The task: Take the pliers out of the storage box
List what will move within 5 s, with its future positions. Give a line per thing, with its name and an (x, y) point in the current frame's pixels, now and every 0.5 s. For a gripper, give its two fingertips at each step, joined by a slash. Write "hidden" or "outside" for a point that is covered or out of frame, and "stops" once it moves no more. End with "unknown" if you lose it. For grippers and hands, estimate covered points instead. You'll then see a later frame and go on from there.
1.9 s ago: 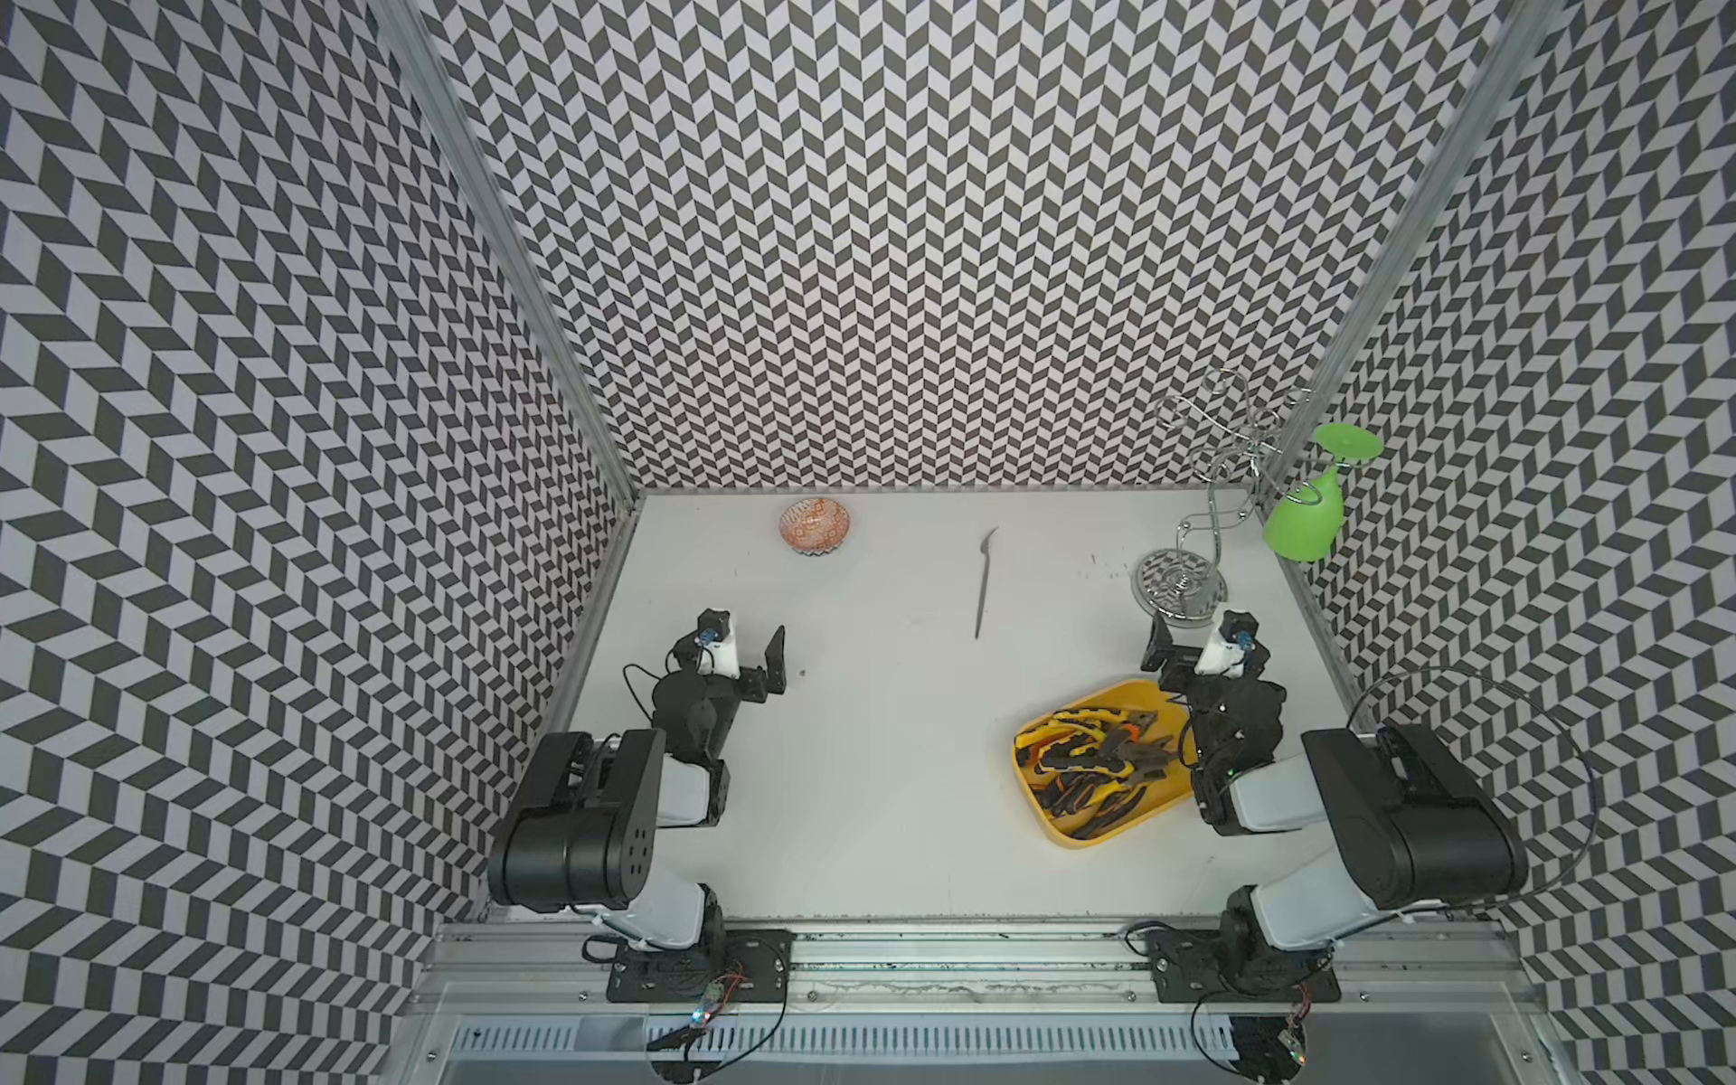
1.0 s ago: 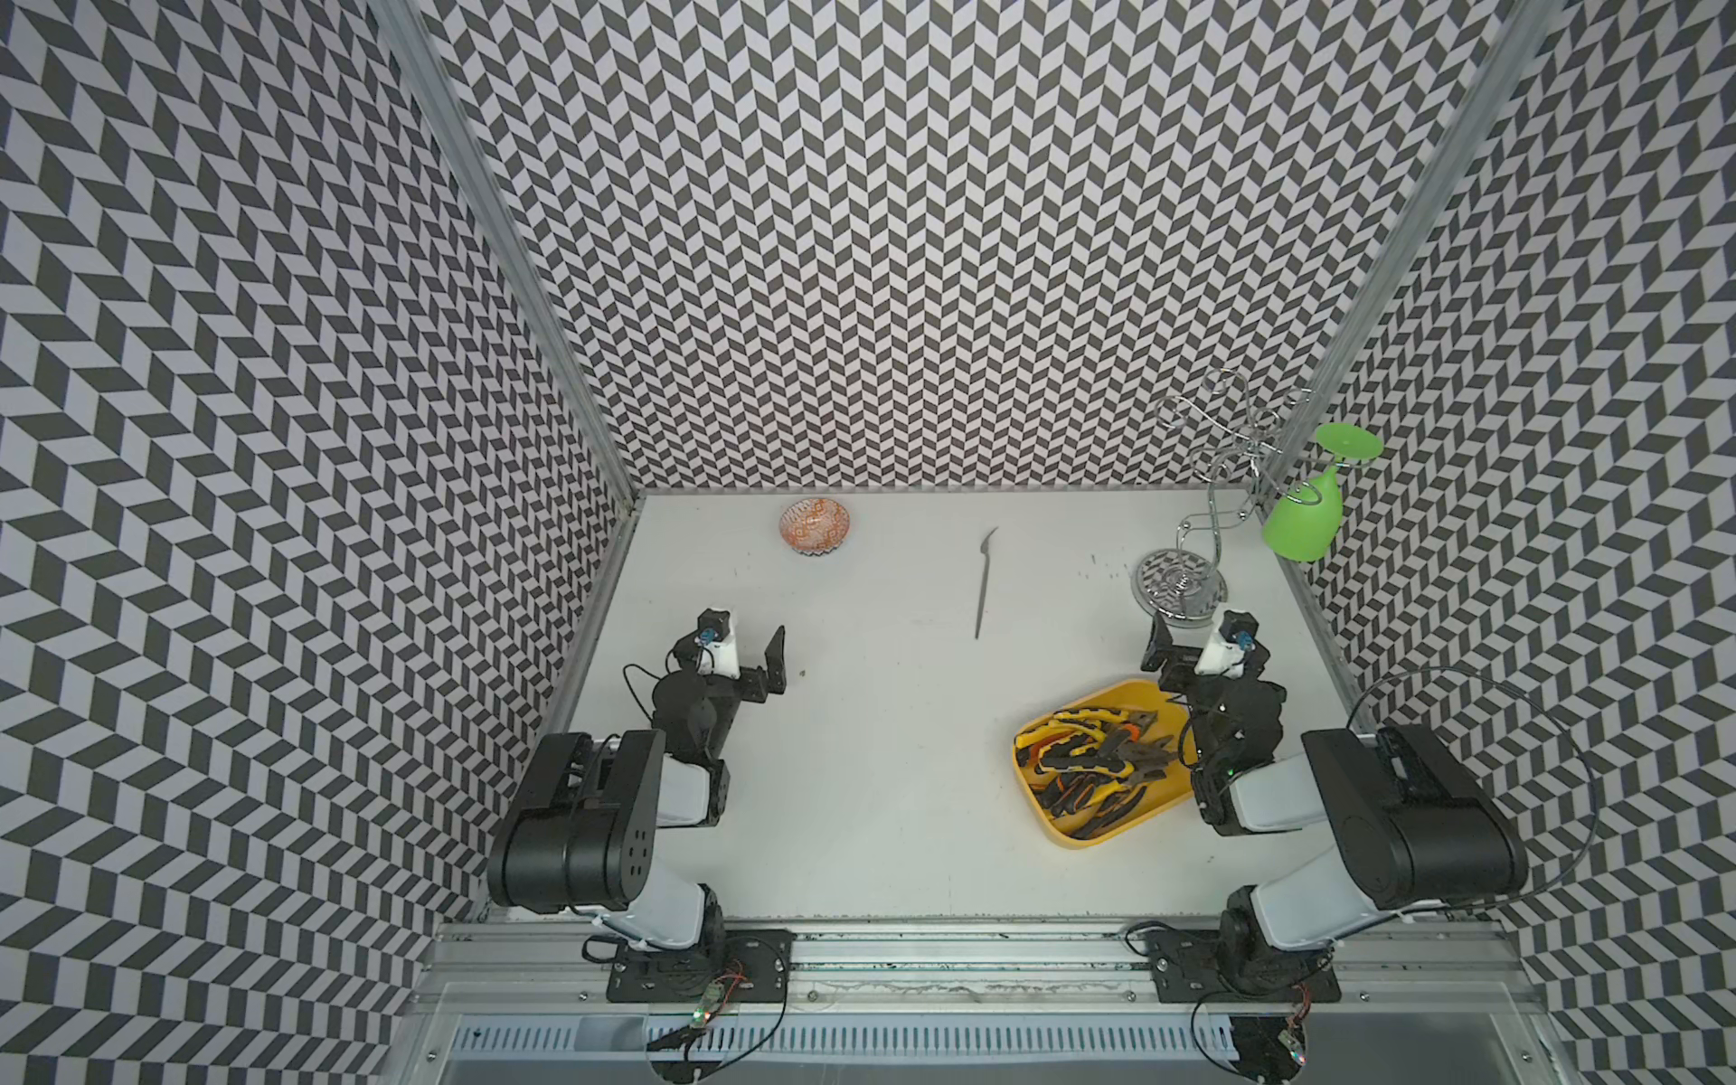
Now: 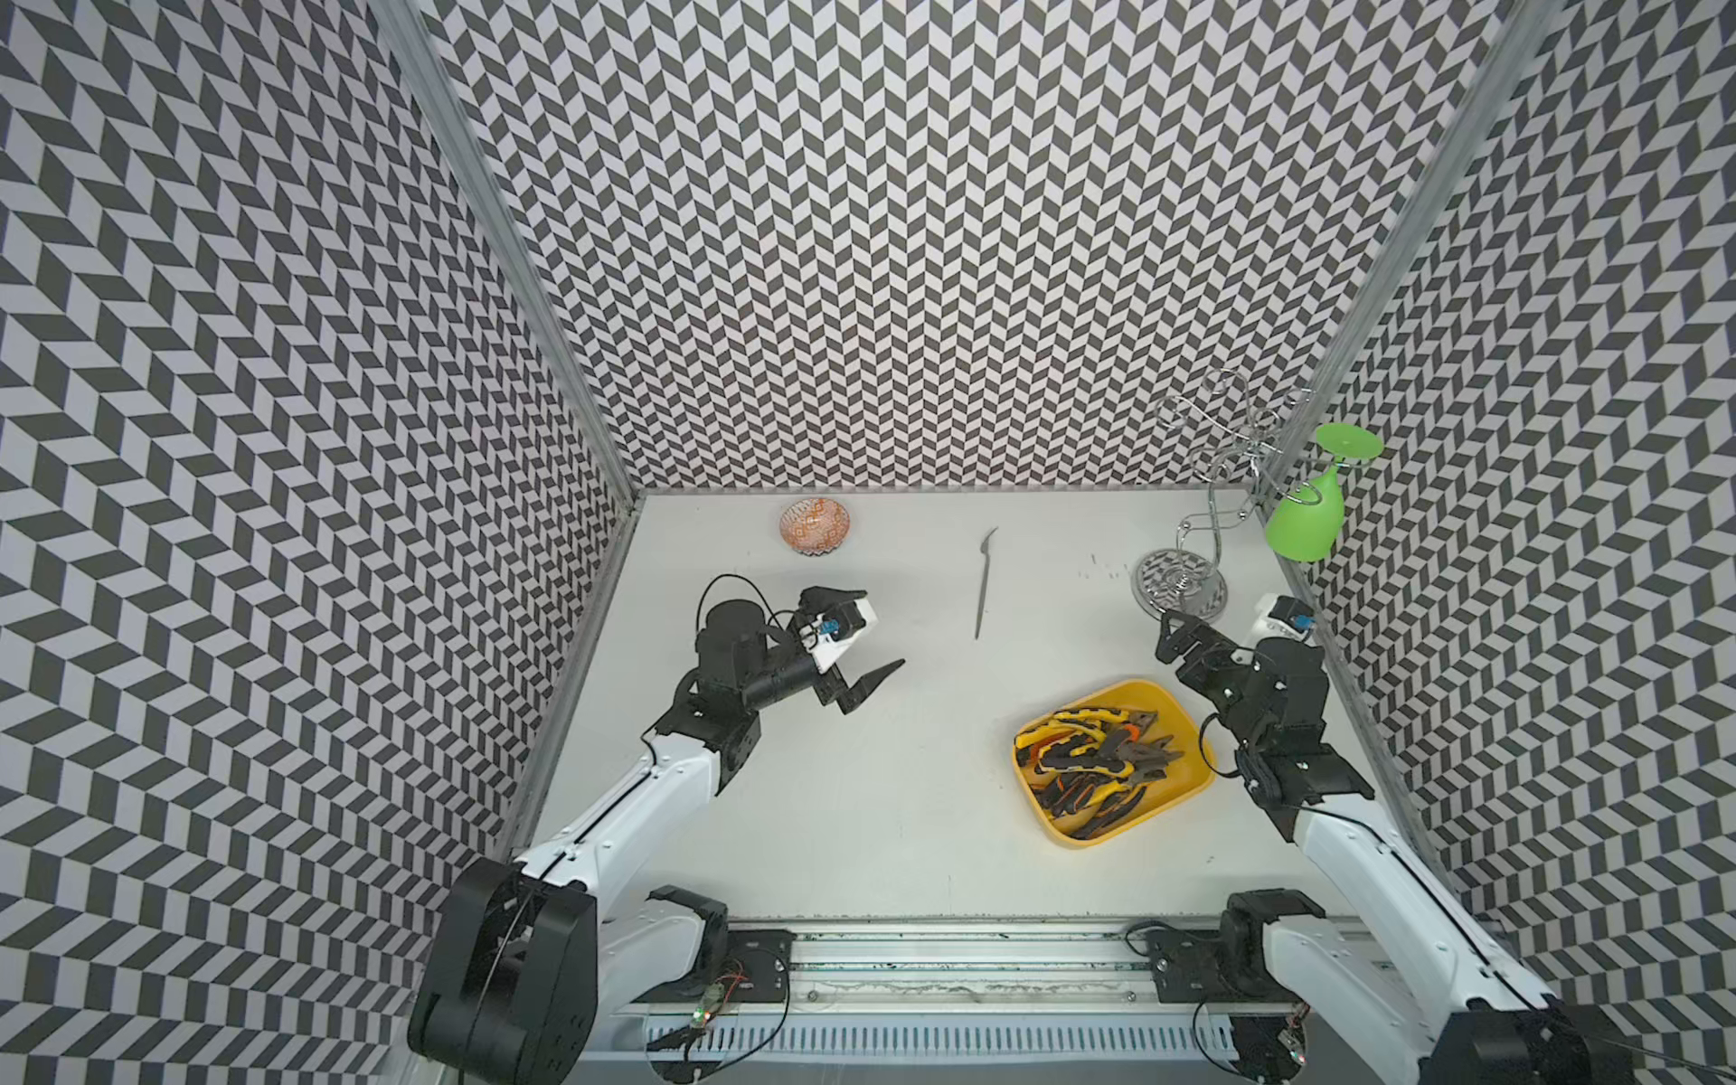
yellow storage box: (1112, 759) (1112, 759) (1112, 759) (1118, 759) (1132, 728) (1137, 700) stops
orange-handled pliers: (1118, 749) (1118, 749) (1118, 749) (1118, 746) (1127, 712) (1131, 686) (1131, 686) (1131, 685) (1130, 675) (1126, 646) (1126, 627)
yellow-black needle-nose pliers: (1096, 757) (1096, 757) (1096, 757) (1101, 757) (1121, 731) (1126, 705) stops
yellow-black combination pliers: (1107, 781) (1107, 781) (1107, 781) (1118, 778) (1141, 746) (1147, 716) stops
large yellow-black pliers: (1082, 738) (1082, 738) (1082, 738) (1082, 743) (1100, 724) (1104, 700) stops
robot's left gripper: (866, 596)/(902, 661) (922, 659)/(929, 736) (931, 670)/(934, 748) (928, 668)/(933, 745) (929, 668)/(934, 746) (930, 669)/(935, 746) (977, 685)/(975, 766) (977, 678)/(980, 757) stops
robot's right gripper: (1168, 613)/(1221, 647) (1093, 647)/(1125, 673) (1094, 672)/(1116, 692) (1093, 675)/(1100, 680) (1070, 666)/(1075, 666) (1058, 654)/(1080, 651) (1093, 634)/(1139, 626) (1101, 663)/(1131, 657) (1111, 659)/(1126, 656) (1124, 642)/(1139, 641) (1134, 606)/(1148, 607)

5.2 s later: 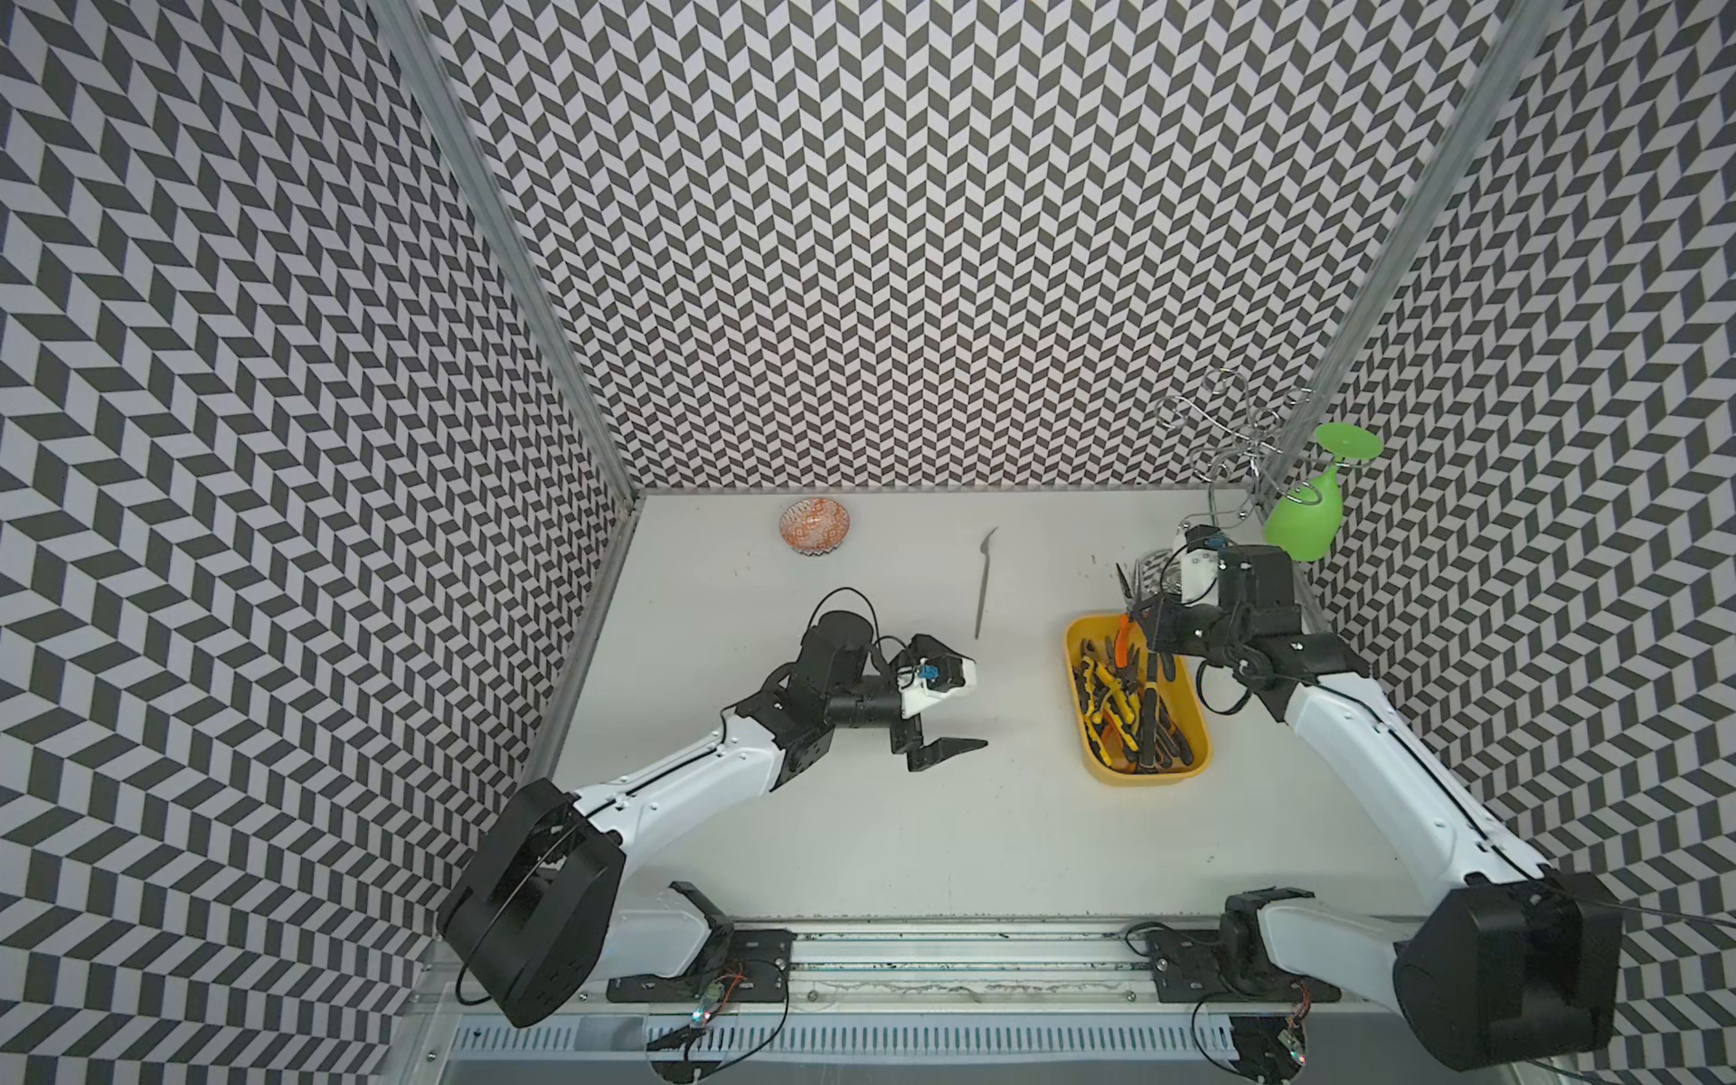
orange-handled pliers: (1128, 624) (1097, 619) (1076, 620) (1064, 624) (1060, 631) (1046, 646) (1026, 662) (1012, 674) (1008, 685) stops
robot's left gripper: (973, 666)/(985, 743) (977, 604)/(1012, 651) (1007, 587)/(1024, 617) (1050, 621)/(1053, 639) (1071, 634)/(1072, 644) (1072, 638)/(1072, 643) (1025, 658)/(1028, 660) (1014, 673)/(1020, 671) (1001, 687)/(1015, 681) (984, 680)/(1012, 672) (981, 673)/(1020, 667)
robot's right gripper: (1136, 609)/(1150, 611) (1107, 606)/(1117, 607) (1084, 608)/(1089, 607) (1082, 610)/(1084, 607) (1073, 614)/(1075, 611) (1070, 618)/(1074, 611) (1067, 618)/(1095, 611) (1073, 612)/(1106, 604) stops

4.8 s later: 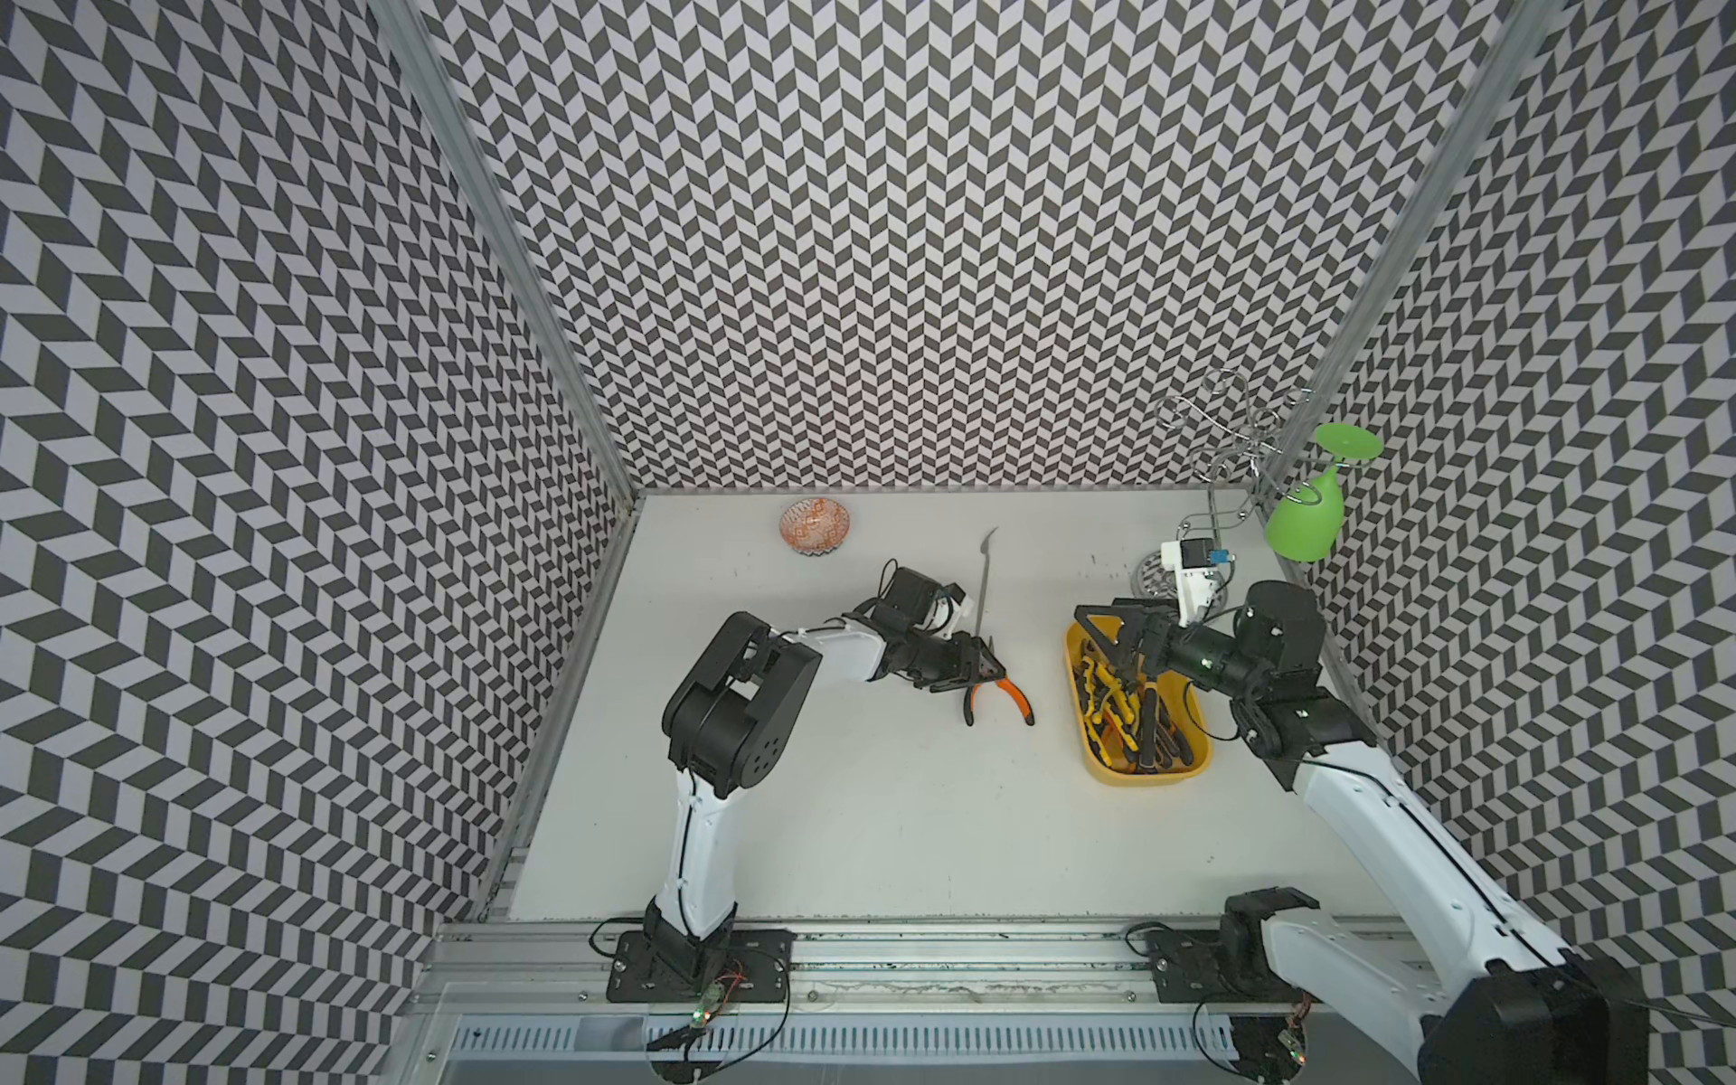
robot's left gripper: (980, 680)/(1004, 674) (968, 668)/(1002, 666) (993, 682)/(1009, 679) (985, 673)/(1017, 670) (969, 628)/(1014, 652) (971, 633)/(1009, 680) (976, 635)/(1010, 687) (975, 632)/(1010, 683) (999, 628)/(1036, 662) (1078, 660)/(1106, 687) (1103, 650)/(1128, 674)
robot's right gripper: (1076, 611)/(1111, 604) (1077, 610)/(1112, 604) (1077, 612)/(1113, 607) (1115, 610)/(1166, 623) (1119, 662)/(1157, 676) (1109, 651)/(1138, 665) (1109, 649)/(1139, 664) (1120, 659)/(1134, 665) (1130, 641)/(1144, 647) (1129, 630)/(1142, 637) (1136, 610)/(1148, 617)

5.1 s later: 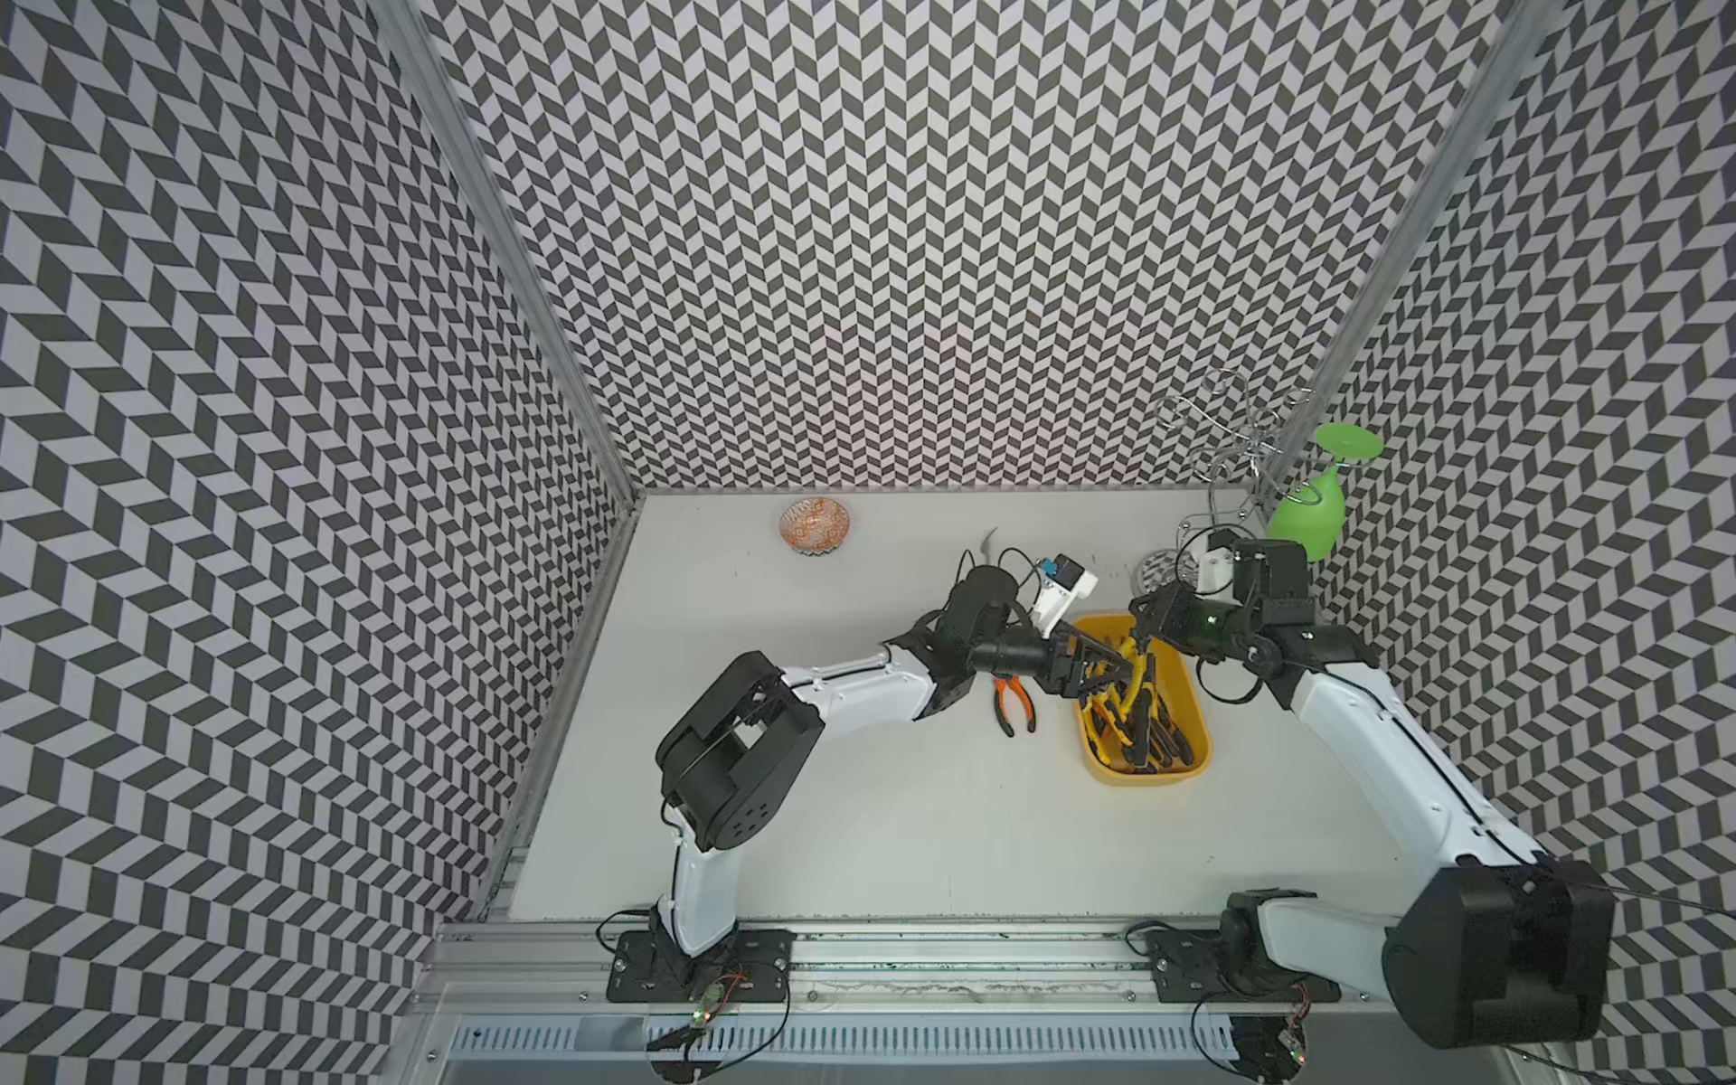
yellow-black needle-nose pliers: (1126, 675) (1117, 672) (1110, 669) (1084, 682) (1016, 692) (964, 692) stops
robot's left gripper: (1110, 651)/(1132, 669) (1115, 641)/(1134, 648) (1138, 643)/(1144, 645) (1097, 681)/(1104, 683) (1025, 692)/(1032, 691) (971, 685)/(977, 682) (965, 700)/(971, 697) (961, 690)/(988, 676) (939, 647)/(986, 652) (956, 621)/(1003, 668) (958, 634)/(1003, 693)
robot's right gripper: (1134, 605)/(1145, 612) (1129, 595)/(1139, 602) (1126, 597)/(1136, 604) (1116, 593)/(1159, 613) (1074, 636)/(1128, 626) (1032, 703)/(1081, 678) (1019, 721)/(1067, 691) (1033, 692)/(1092, 674) (1092, 633)/(1155, 643) (1126, 658)/(1168, 668) (1145, 677)/(1158, 680)

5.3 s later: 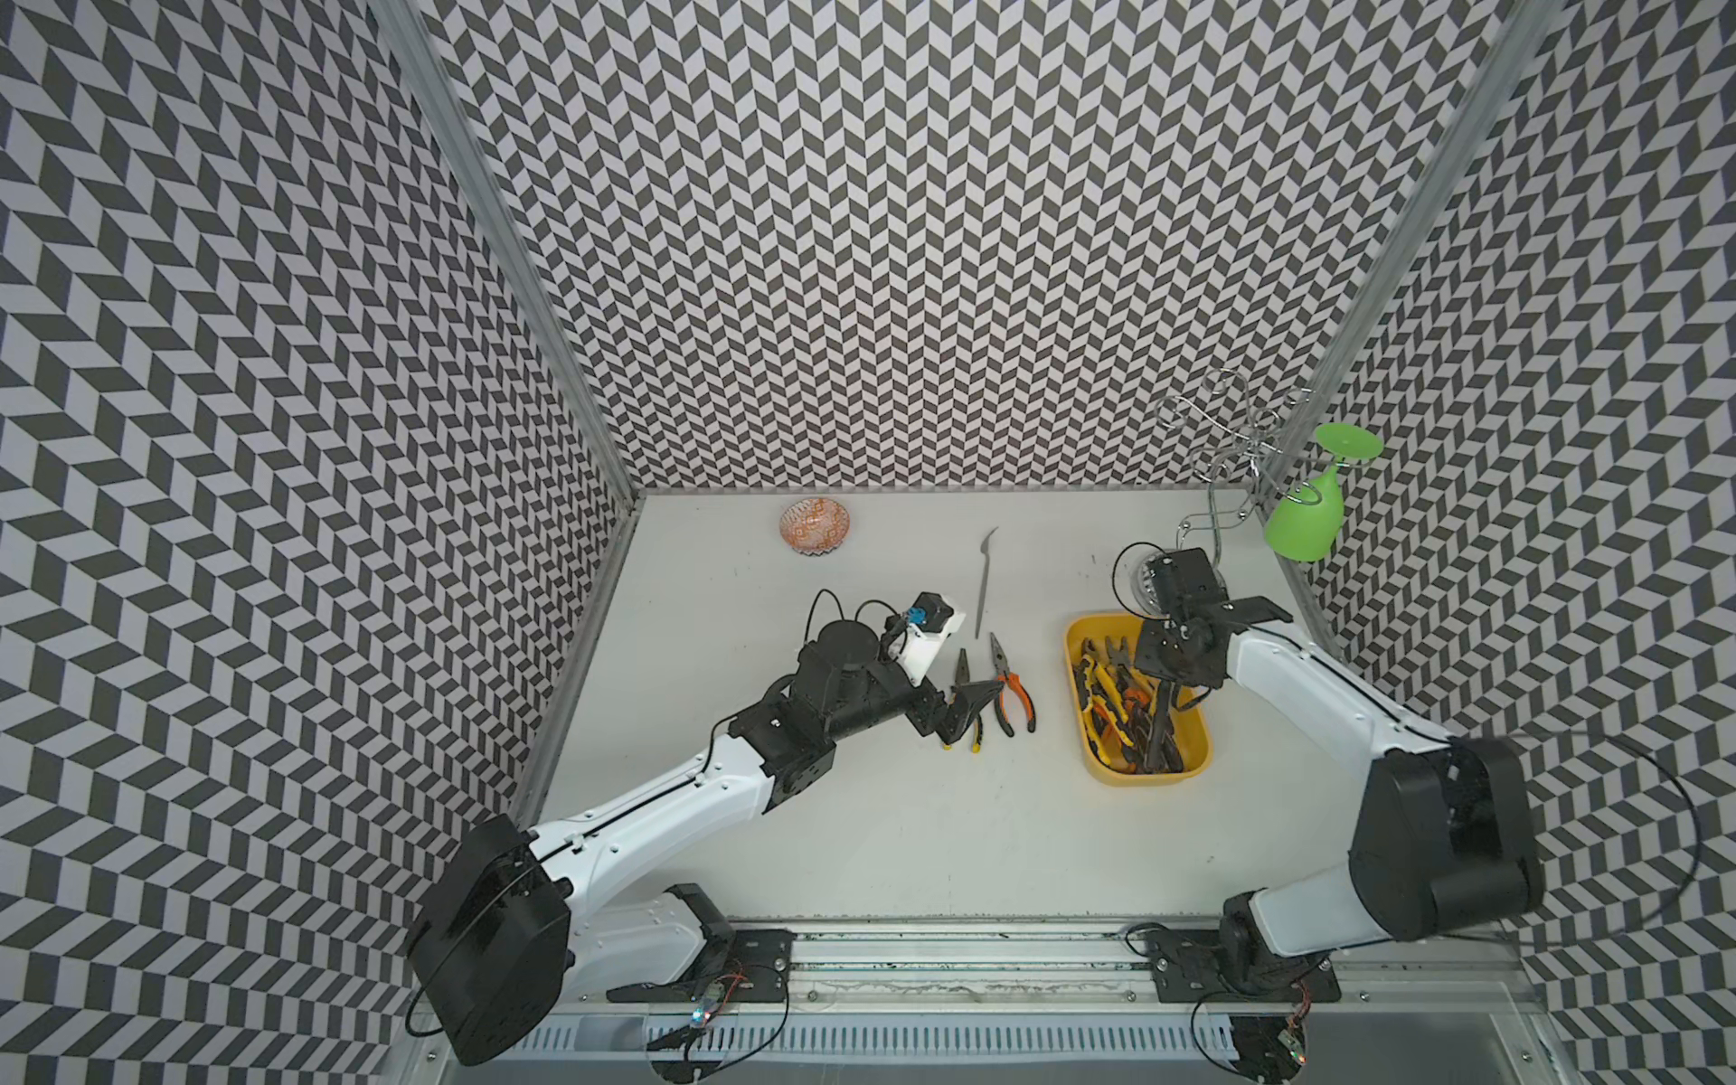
yellow-black combination pliers: (1158, 705) (1158, 657) (1088, 654) (1046, 664) (1026, 673) (1013, 671) (963, 667) (901, 676) (908, 686) (915, 680) (917, 673)
robot's left gripper: (952, 631)/(1001, 685) (937, 616)/(983, 652) (962, 603)/(992, 649) (1000, 635)/(1004, 672) (1034, 664)/(1033, 682) (1039, 652)/(1039, 658) (982, 649)/(985, 654) (912, 666)/(919, 664) (918, 677)/(925, 673) (924, 670)/(935, 662) (903, 654)/(936, 637)
robot's right gripper: (1160, 660)/(1173, 663) (1172, 596)/(1184, 598) (1087, 584)/(1092, 581) (1030, 635)/(1029, 628) (1011, 630)/(1010, 623) (1010, 618)/(1010, 612) (1015, 622)/(1033, 576) (1012, 658)/(1037, 602) stops

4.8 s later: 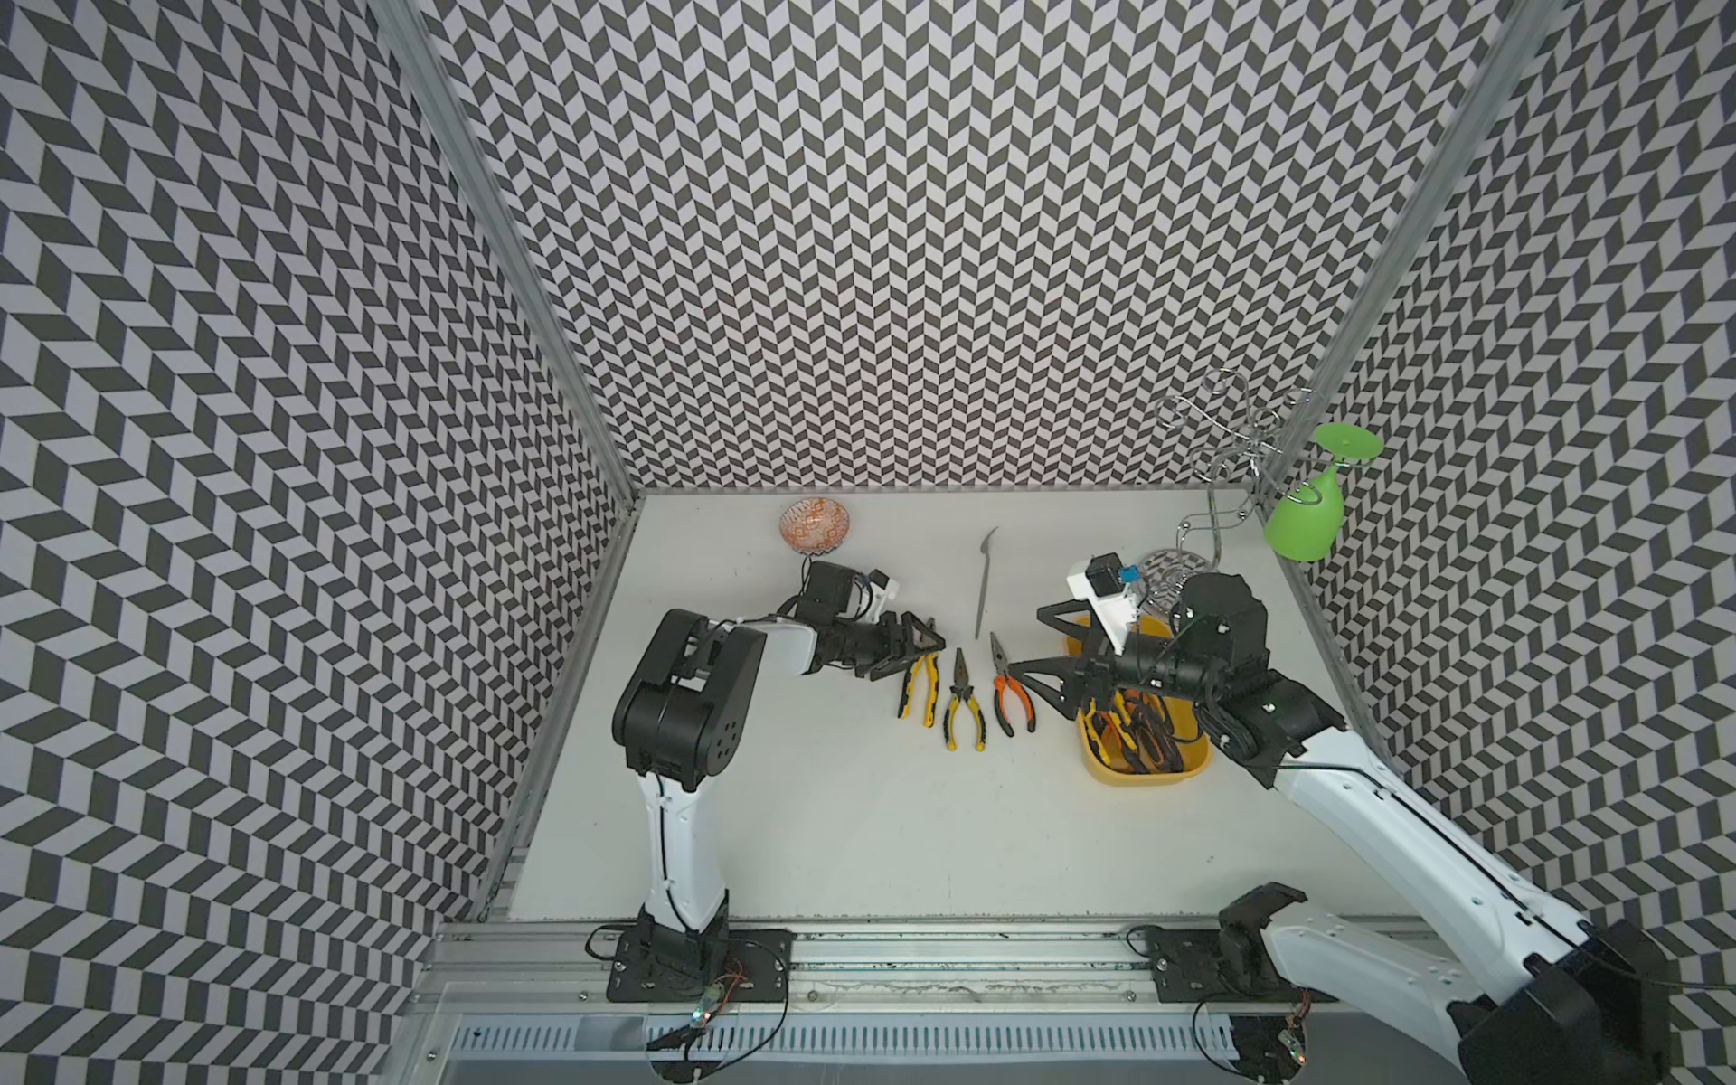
large yellow-black pliers: (1104, 700) (1104, 700) (1104, 700) (1104, 700) (1104, 700) (1104, 700) (1106, 692) (1100, 658) (1072, 616) (1051, 606) (1050, 608)
robot's left gripper: (916, 661)/(942, 645) (892, 665)/(928, 649) (907, 684)/(937, 665) (888, 667)/(931, 653) (945, 629)/(984, 674) (962, 632)/(994, 694) (962, 635)/(997, 692) (986, 602)/(1022, 623) (1025, 576)/(1054, 575) (1048, 581)/(1060, 579) (1040, 593)/(1049, 592)
robot's right gripper: (1009, 668)/(1036, 617) (1024, 629)/(1069, 597) (1057, 612)/(1110, 600) (1095, 624)/(1145, 625) (1097, 676)/(1130, 677) (1100, 685)/(1115, 687) (1114, 691)/(1123, 692) (1120, 648)/(1129, 647) (1076, 621)/(1085, 619) (1056, 609)/(1065, 605) (1044, 616)/(1106, 589)

